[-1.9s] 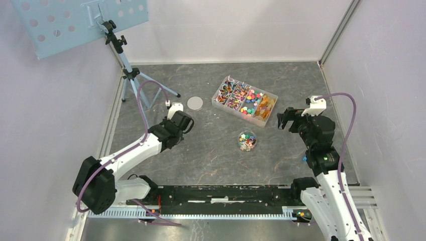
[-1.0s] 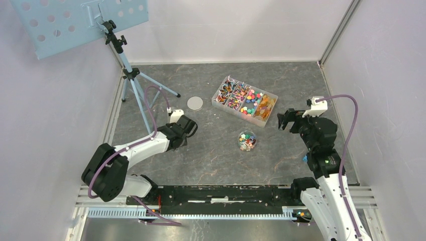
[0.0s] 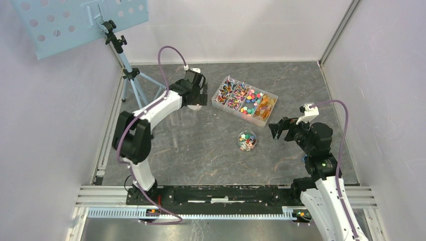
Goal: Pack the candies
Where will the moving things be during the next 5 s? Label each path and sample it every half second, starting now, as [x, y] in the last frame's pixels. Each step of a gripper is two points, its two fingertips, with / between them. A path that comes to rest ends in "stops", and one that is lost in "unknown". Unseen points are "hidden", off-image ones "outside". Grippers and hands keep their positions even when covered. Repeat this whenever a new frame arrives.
round silver jar lid: [195, 103] [195, 103] [195, 103] [195, 104] [194, 104] [194, 105] [194, 105] [197, 102] [210, 105] [230, 127] [241, 135]
robot's left gripper: [185, 101]/[202, 102] [188, 96]/[204, 97] [188, 101]/[203, 101] [187, 101]/[203, 102] [187, 101]/[203, 103] [187, 102]/[202, 103] [188, 103]/[202, 104] [187, 102]/[202, 103] [206, 102]/[220, 106] [228, 123]/[241, 132] [235, 131]/[248, 141]
robot's right gripper: [270, 124]/[287, 121] [270, 123]/[287, 120] [270, 122]/[288, 120] [270, 122]/[288, 120] [270, 122]/[288, 119] [270, 121]/[288, 119] [269, 122]/[287, 120] [264, 137]/[275, 136] [259, 144]/[263, 143] [256, 143]/[260, 142] [255, 143]/[264, 141]

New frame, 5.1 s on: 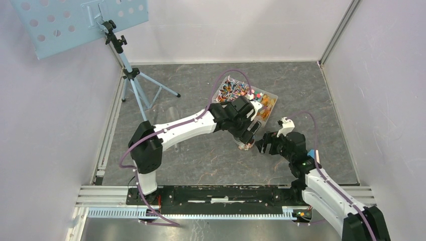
robot's left gripper: [237, 130]/[250, 141] [237, 131]/[250, 141] [238, 132]/[251, 143] [239, 133]/[251, 143] [240, 133]/[253, 144] [241, 130]/[255, 141] [232, 124]/[245, 128] [233, 132]/[243, 133] [234, 135]/[243, 136] [234, 139]/[243, 141] [232, 139]/[243, 141]
robot's right gripper: [256, 142]/[270, 140] [266, 135]/[283, 136] [269, 132]/[286, 133] [269, 132]/[286, 132] [268, 132]/[285, 132] [266, 133]/[283, 132] [261, 134]/[273, 133] [256, 136]/[263, 135] [254, 139]/[260, 138] [253, 142]/[258, 142] [255, 137]/[260, 136]

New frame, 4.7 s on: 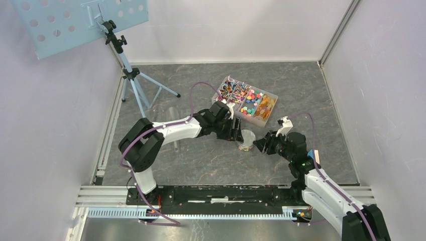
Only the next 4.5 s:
robot's left gripper: [232, 139]/[243, 141] [232, 139]/[242, 141] [236, 140]/[241, 141] [237, 139]/[242, 140] [237, 139]/[241, 140] [239, 137]/[242, 138] [237, 127]/[247, 129] [216, 95]/[233, 101] [190, 113]/[206, 120] [188, 115]/[203, 123]
robot's right gripper: [254, 141]/[259, 141] [254, 137]/[258, 137] [254, 141]/[256, 140] [254, 140]/[258, 139] [255, 138]/[257, 137] [256, 139]/[257, 138] [253, 131]/[267, 128] [273, 113]/[293, 109] [279, 120]/[300, 116] [279, 120]/[300, 117]

